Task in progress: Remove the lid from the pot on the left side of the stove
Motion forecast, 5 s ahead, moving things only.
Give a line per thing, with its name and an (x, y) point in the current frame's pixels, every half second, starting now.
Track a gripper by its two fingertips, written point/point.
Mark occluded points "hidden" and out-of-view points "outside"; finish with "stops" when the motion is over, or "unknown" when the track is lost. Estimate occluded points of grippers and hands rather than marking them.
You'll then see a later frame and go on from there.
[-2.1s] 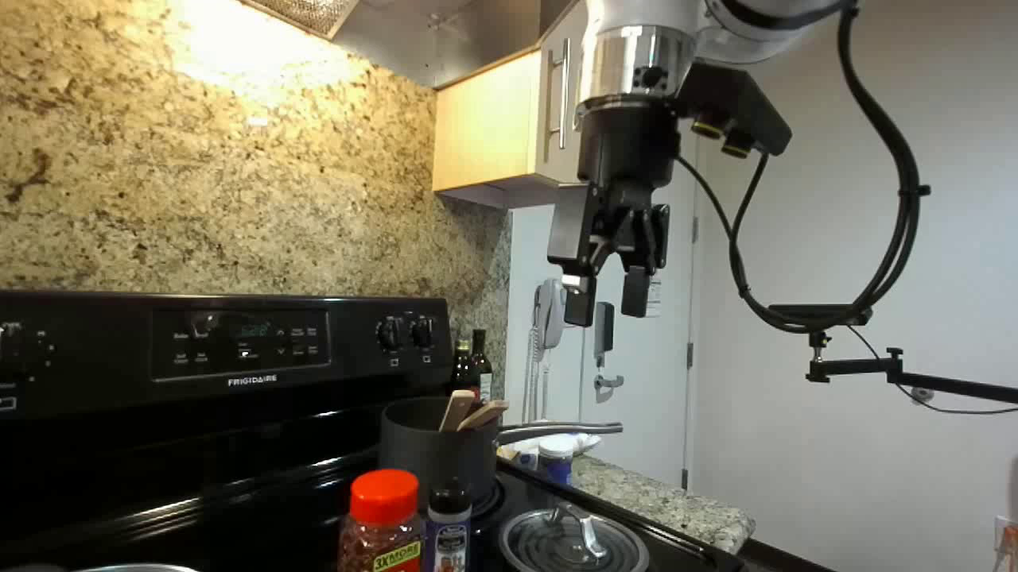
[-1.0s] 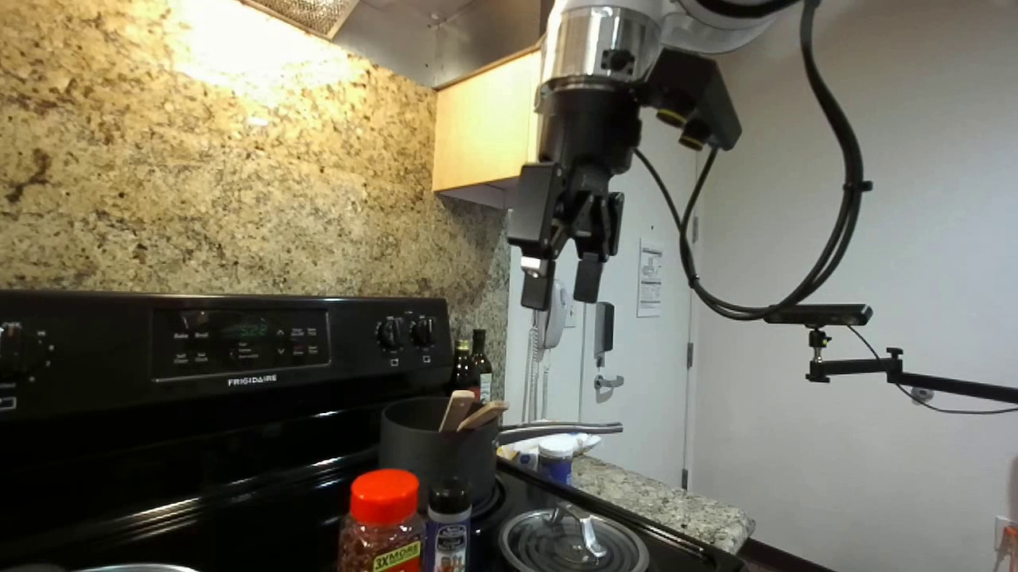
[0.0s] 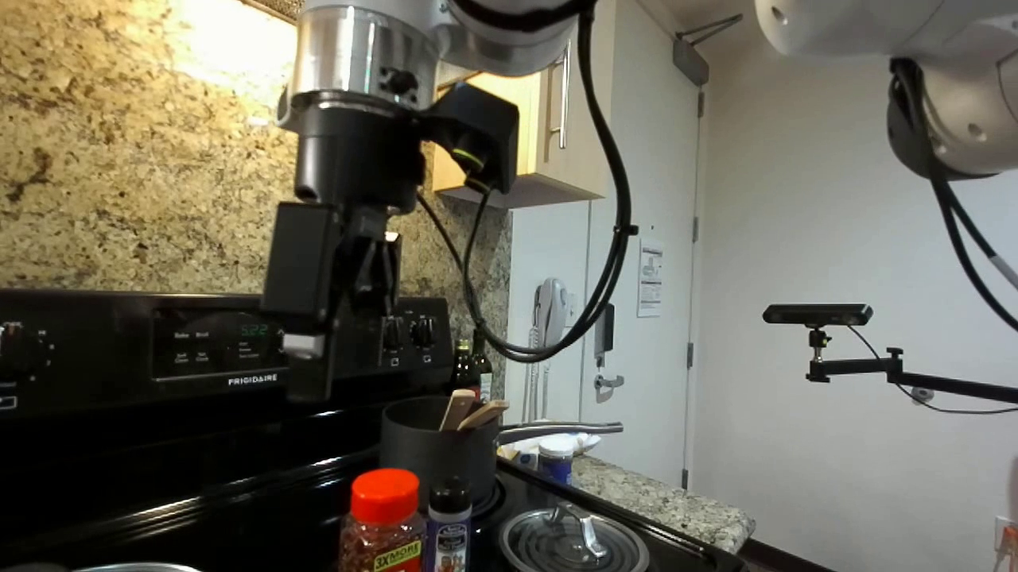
glass lid with steel rim: (135, 569) (135, 569) (135, 569) (135, 569) (135, 569) (135, 569) (135, 569) (135, 569) (135, 569) (135, 569) (116, 562)
gripper: (368, 367)/(313, 398) (305, 390)/(250, 436) (243, 395)/(162, 446) (117, 482)/outside (26, 522)/outside outside (28, 530)/outside (62, 541)/outside outside outside (58, 570)/outside

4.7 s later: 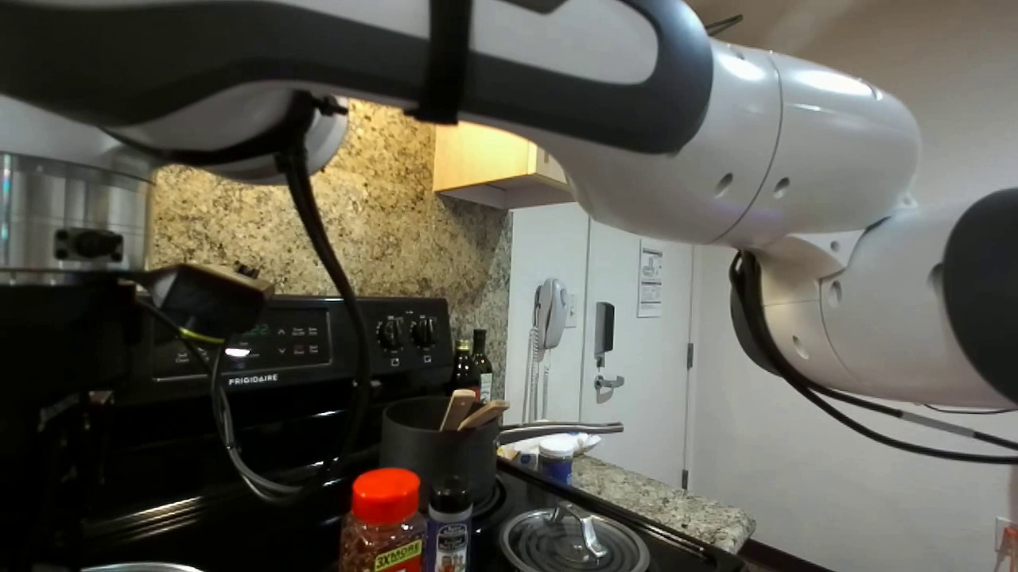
glass lid with steel rim: (135, 569) (98, 556) (78, 539) (84, 518) (89, 496) (137, 379) (163, 364) (184, 374) (206, 383) (220, 402) (225, 432)
gripper: outside (60, 537)/outside (100, 436)/(46, 481) (120, 387)/(70, 422) (125, 401)/(77, 439) (190, 302)/(155, 319) (236, 241)/(204, 247) (231, 281)/(198, 294) (257, 321)/(226, 338) (263, 336)/(232, 353) (271, 374)/(241, 392)

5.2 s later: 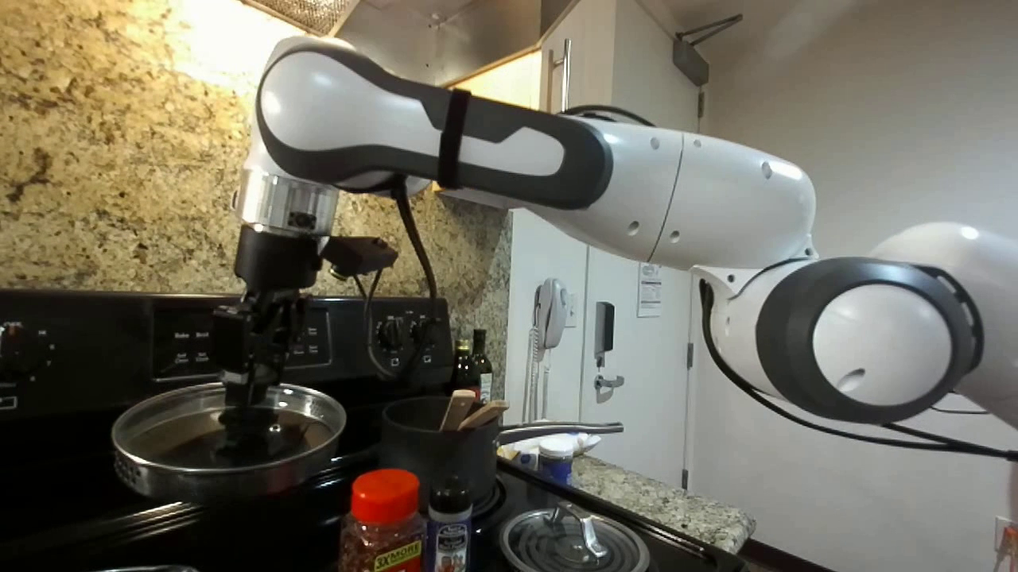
glass lid with steel rim: (229, 442) (229, 472) (230, 506) (233, 538) (229, 543) (219, 543) stops
gripper: (272, 384)/(242, 402) (270, 413)/(240, 434) (271, 441)/(242, 465) (272, 501)/(243, 531) (271, 497)/(241, 527) (267, 480)/(219, 526) (243, 395)/(188, 429) (281, 268)/(231, 278) (289, 216)/(240, 217) (297, 238)/(251, 245) (335, 248)/(296, 257)

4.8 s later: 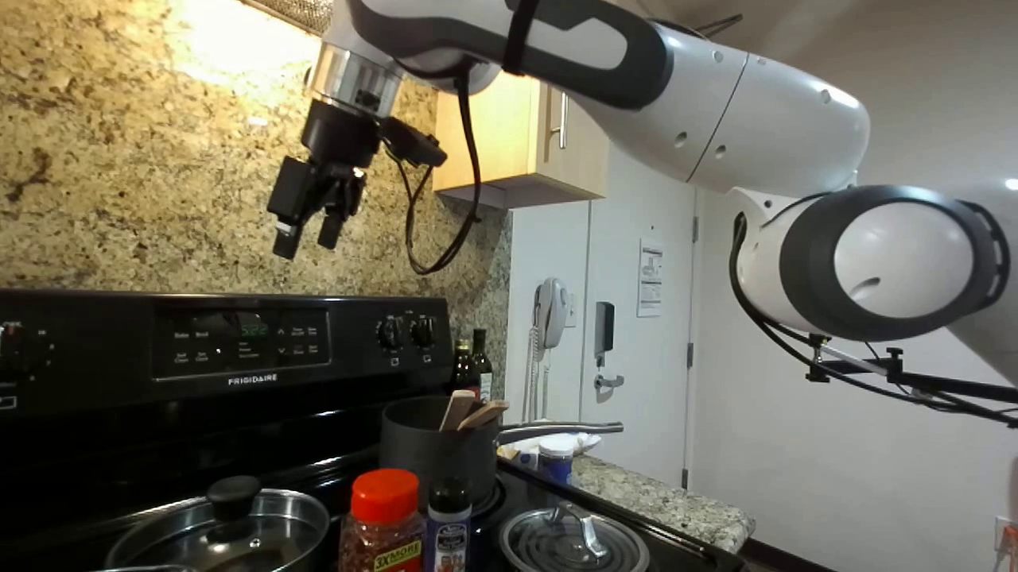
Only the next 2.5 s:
gripper: (325, 247)/(284, 256) (336, 249)/(297, 257) (326, 255)/(285, 265) (354, 259)/(318, 268) (385, 290)/(354, 302) (407, 317)/(379, 329)

